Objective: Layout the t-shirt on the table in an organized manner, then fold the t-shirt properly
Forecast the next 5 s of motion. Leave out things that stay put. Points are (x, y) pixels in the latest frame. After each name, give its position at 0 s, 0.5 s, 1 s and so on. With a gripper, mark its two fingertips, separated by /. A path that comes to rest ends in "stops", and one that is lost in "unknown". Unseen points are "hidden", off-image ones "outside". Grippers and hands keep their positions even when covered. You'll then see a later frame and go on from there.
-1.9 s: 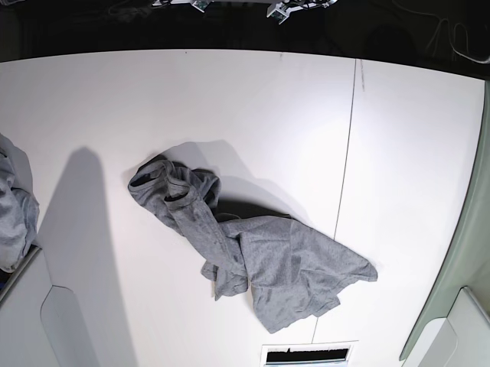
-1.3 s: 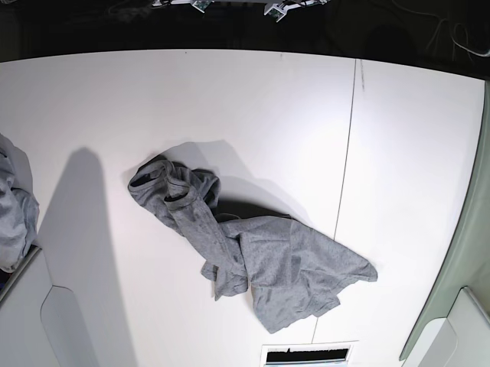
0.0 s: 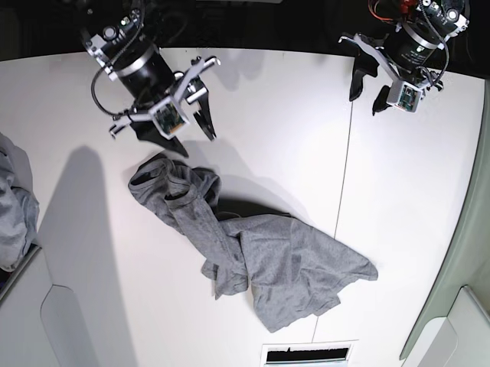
grey t-shirt: (251, 242) (252, 242) (253, 244) (214, 246) (205, 239) (206, 242) (206, 245) (208, 252) (208, 229) (201, 227) (198, 228)
robot's left gripper: (372, 120)/(347, 110) (374, 148)/(351, 141) (374, 154)/(351, 147) (374, 146)/(352, 139) (352, 168)/(329, 158) (293, 223)/(271, 212) (252, 239)/(240, 233) (296, 271)/(295, 271) (340, 305)/(339, 304) (321, 275)/(303, 266) (341, 243)/(324, 234)
robot's right gripper: (209, 157)/(185, 171) (212, 220)/(191, 230) (204, 249)/(202, 250) (96, 330)/(94, 330) (72, 266)/(43, 260) (130, 196)/(102, 193) (128, 218)/(107, 215) (107, 246)/(105, 246) (67, 261)/(66, 261) (81, 269)/(55, 264) (105, 191)/(81, 185)

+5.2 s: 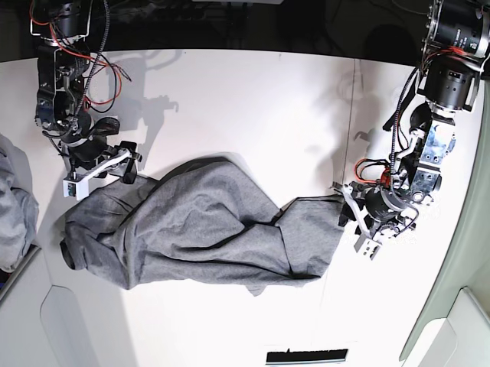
grey t-shirt: (198, 228) (198, 228) (204, 222) (223, 207) (223, 214) (226, 211) (229, 208) (230, 206) (230, 206) (230, 202) (230, 195)
robot's left gripper: (353, 240)/(335, 231) (356, 232)/(338, 224) (360, 231)/(359, 230) (425, 281)/(425, 281) (438, 316)/(437, 315) (404, 286)/(387, 280) (376, 185)/(359, 182) (368, 187)/(349, 186) (348, 192)/(341, 192) (325, 165)/(323, 165) (365, 165)/(363, 165)
robot's right gripper: (117, 194)/(93, 188) (135, 212)/(112, 204) (129, 206)/(128, 206) (65, 210)/(64, 210) (20, 210)/(19, 210) (38, 212)/(24, 209) (45, 182)/(33, 178) (47, 183)/(35, 178) (46, 171)/(34, 166) (28, 170)/(17, 165) (36, 152)/(17, 144)

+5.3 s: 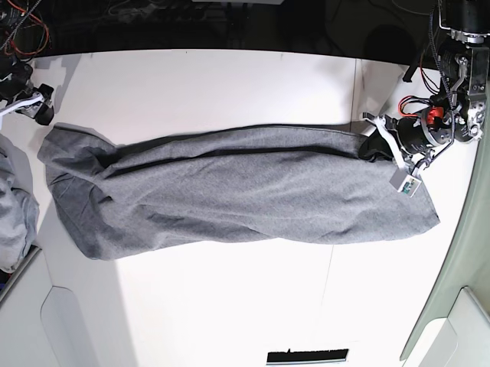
grey t-shirt: (230, 190) (230, 189) (231, 192) (248, 219) (236, 217) (227, 187) (229, 152) (230, 141) stops
robot's left gripper: (362, 164)/(360, 164) (361, 163)/(360, 162) (386, 173)/(384, 172) (437, 278)/(435, 277) (445, 309)/(444, 308) (414, 153)/(414, 152) (392, 89)/(385, 78) (433, 196)/(421, 191) (438, 218)/(433, 218) (387, 217)/(386, 217) (400, 229)/(400, 229)
robot's right gripper: (39, 137)/(21, 126) (72, 157)/(62, 153) (40, 190)/(40, 190) (1, 227)/(1, 227) outside outside outside (49, 202)/(38, 201) (205, 179)/(205, 179) (249, 137)/(249, 137) (220, 101)/(220, 101)

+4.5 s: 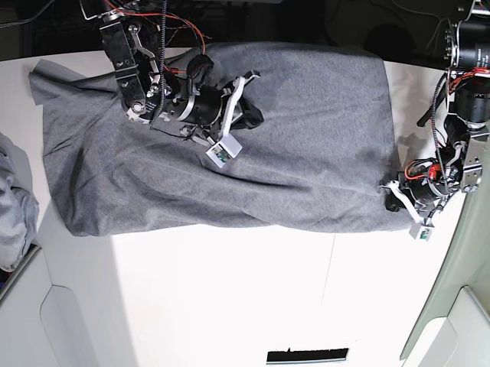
grey t-shirt: (228, 141) (231, 142) (232, 139) (233, 139) (240, 138) (249, 145) (263, 153) (277, 147) (277, 146) (278, 147) (255, 164)
robot's left gripper: (388, 216)/(387, 216) (400, 226)/(399, 226) (403, 236)/(402, 236) (411, 222)/(410, 222) (360, 211)/(359, 211) (356, 155)/(348, 151) (372, 212)/(370, 211) (349, 238)/(347, 238) (316, 242)/(314, 241) (273, 143)/(271, 142) (289, 191)/(287, 190)
robot's right gripper: (251, 140)/(251, 140) (221, 102)/(220, 102) (203, 83)/(203, 83) (203, 112)/(203, 112) (133, 258)/(130, 258) (124, 240)/(109, 241) (124, 189)/(123, 189) (150, 153)/(149, 153) (135, 212)/(116, 215) (168, 180)/(166, 180) (142, 232)/(141, 233)

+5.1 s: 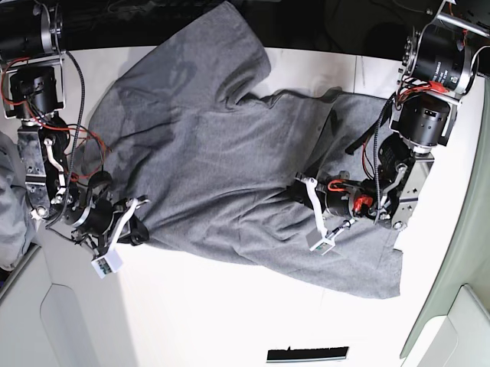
grey t-shirt: (249, 168) (266, 174) (261, 158) (259, 151) (259, 151) (246, 154) (228, 167) (224, 171) (225, 171) (226, 171) (228, 168)
robot's left gripper: (295, 202)/(293, 201) (302, 205)/(300, 204) (326, 201)/(324, 200) (322, 199)/(320, 199) (328, 196)/(327, 195) (339, 183)/(338, 182) (338, 174)/(336, 173) (337, 174)/(336, 173) (344, 217)/(342, 217) (365, 203)/(363, 203) (369, 166)/(367, 165)
robot's right gripper: (138, 253)/(137, 254) (169, 227)/(168, 228) (201, 111)/(181, 125) (132, 225)/(109, 231) (156, 181)/(144, 182) (126, 247)/(125, 247) (53, 274)/(35, 267) (89, 224)/(71, 216) (91, 220)/(91, 220) (141, 195)/(141, 195) (88, 200)/(88, 200)

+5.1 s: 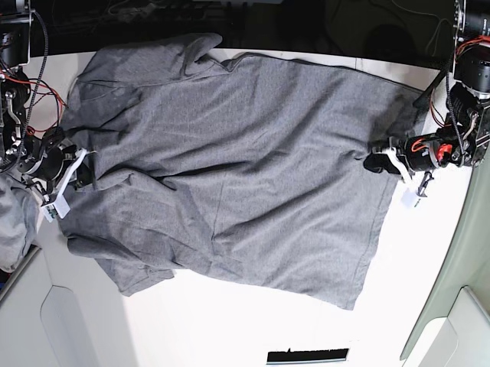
grey t-shirt: (228, 167) (230, 164) (228, 164) (223, 167) (220, 168) (219, 167) (216, 162) (212, 156) (214, 156) (227, 156) (231, 158)
robot's left gripper: (364, 155)/(362, 154) (368, 180)/(366, 179) (366, 144)/(364, 143) (350, 152)/(348, 151) (356, 173)/(354, 173) (363, 215)/(361, 214) (355, 202)/(354, 202) (336, 190)/(335, 190) (344, 210)/(343, 209) (357, 210)/(355, 209) (368, 201)/(366, 201)
robot's right gripper: (84, 200)/(84, 200) (76, 215)/(76, 215) (93, 134)/(93, 134) (74, 163)/(74, 163) (64, 212)/(64, 212) (96, 233)/(96, 233) (110, 205)/(110, 205) (69, 206)/(69, 206) (123, 220)/(123, 220) (158, 235)/(158, 235) (100, 229)/(100, 229)

